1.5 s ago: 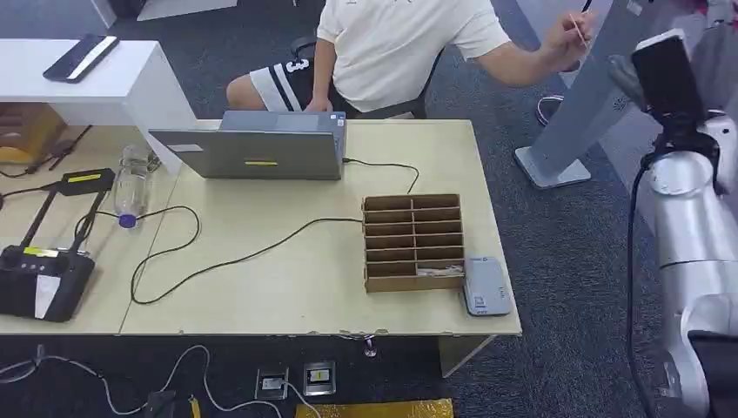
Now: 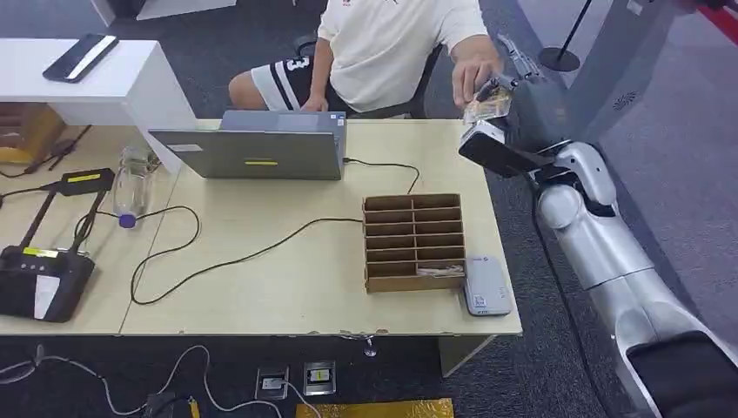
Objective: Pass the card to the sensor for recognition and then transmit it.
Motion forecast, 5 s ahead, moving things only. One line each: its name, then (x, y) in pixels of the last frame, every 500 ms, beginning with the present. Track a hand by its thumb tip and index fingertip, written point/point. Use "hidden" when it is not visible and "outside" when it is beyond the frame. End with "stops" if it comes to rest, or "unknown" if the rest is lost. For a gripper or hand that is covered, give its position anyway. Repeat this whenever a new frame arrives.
yellow printed card: (488, 109) (500, 143) (512, 178) (519, 207) (519, 229) (515, 243) (510, 257) (504, 276) (501, 278) (499, 281) (499, 275)
robot hand: (489, 113)/(480, 94) (497, 148)/(494, 128) (506, 182)/(508, 162) (511, 212)/(516, 191) (513, 234)/(516, 213) (509, 247)/(510, 227) (504, 261)/(502, 244) (499, 279)/(496, 264) stops
human hand on the right: (479, 92)/(468, 100) (463, 128)/(460, 133) (447, 164)/(451, 166) (437, 186)/(446, 186) (437, 186)/(446, 186) (437, 186)/(446, 186) (438, 186)/(447, 186) (441, 186)/(449, 187) stops

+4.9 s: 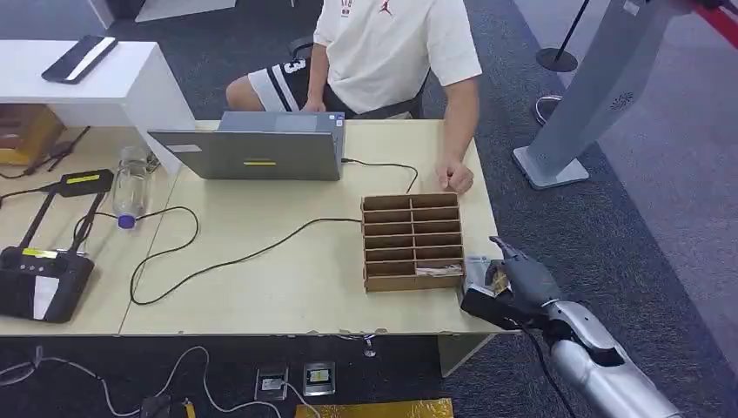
yellow printed card: (497, 283) (518, 231) (536, 188) (522, 153) (493, 117) (437, 132) (384, 151) stops
robot hand: (494, 290)/(489, 272) (513, 237)/(511, 218) (531, 195)/(527, 175) (520, 162)/(513, 142) (495, 126)/(486, 105) (474, 125)/(470, 88) (470, 132)/(472, 76) stops
human hand on the right: (443, 186)/(451, 187) (455, 152)/(456, 158) (462, 129)/(458, 141) (466, 120)/(462, 133) (471, 108)/(468, 118) (428, 125)/(420, 139) (390, 143)/(395, 156) (390, 147)/(393, 155) (393, 148)/(397, 156) stops

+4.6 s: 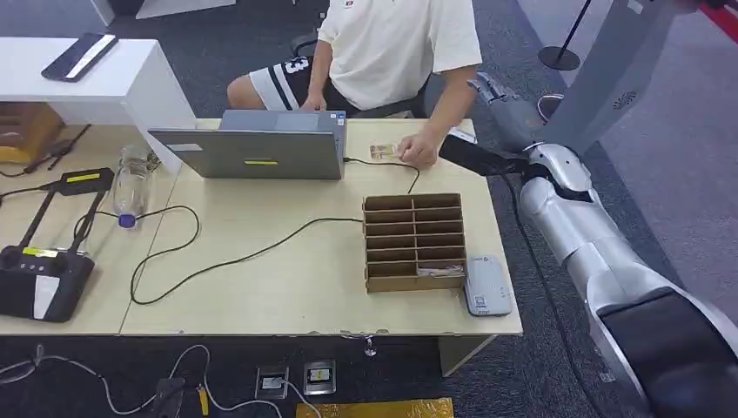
robot hand: (467, 136)/(468, 80) (467, 136)/(468, 80) (480, 173)/(514, 102) (494, 167)/(535, 83) (483, 199)/(512, 114) (473, 231)/(489, 144) (480, 247)/(487, 159) (475, 266)/(490, 191) (462, 286)/(474, 219) (457, 289)/(468, 221) (450, 292)/(461, 224)

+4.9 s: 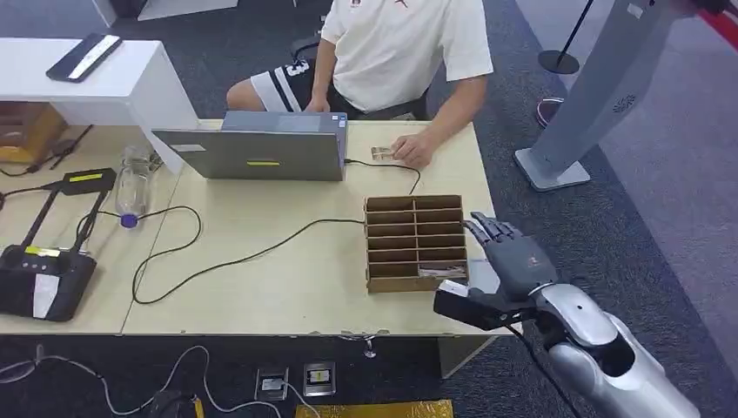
robot hand: (452, 291)/(464, 223) (443, 296)/(450, 231) (438, 306)/(439, 241) (436, 301)/(439, 236) (434, 296)/(439, 230) (432, 293)/(438, 226) (433, 296)/(437, 230) (433, 298)/(436, 234) (435, 298)/(437, 248) (439, 291)/(442, 275) (439, 292)/(441, 277)

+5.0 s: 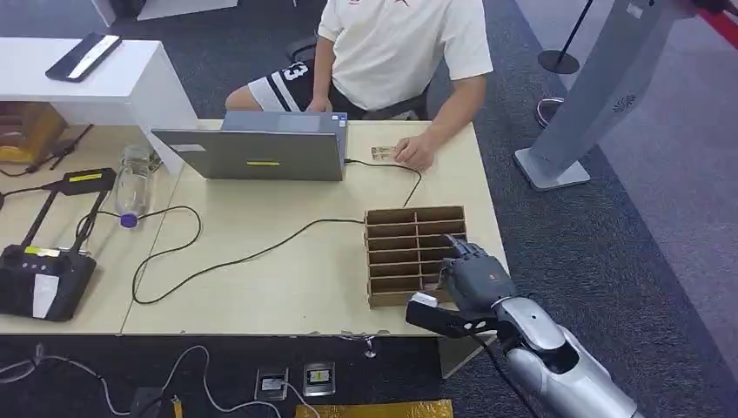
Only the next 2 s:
pale key card: (443, 285) (474, 194) (487, 131) (471, 114) (458, 99)
robot hand: (439, 292)/(441, 277) (472, 204)/(477, 184) (485, 143)/(491, 120) (471, 122)/(475, 98) (459, 105)/(461, 81)
human hand on the right: (393, 150)/(397, 158) (397, 145)/(399, 155) (409, 132)/(411, 143) (433, 107)/(437, 119) (453, 88)/(458, 100)

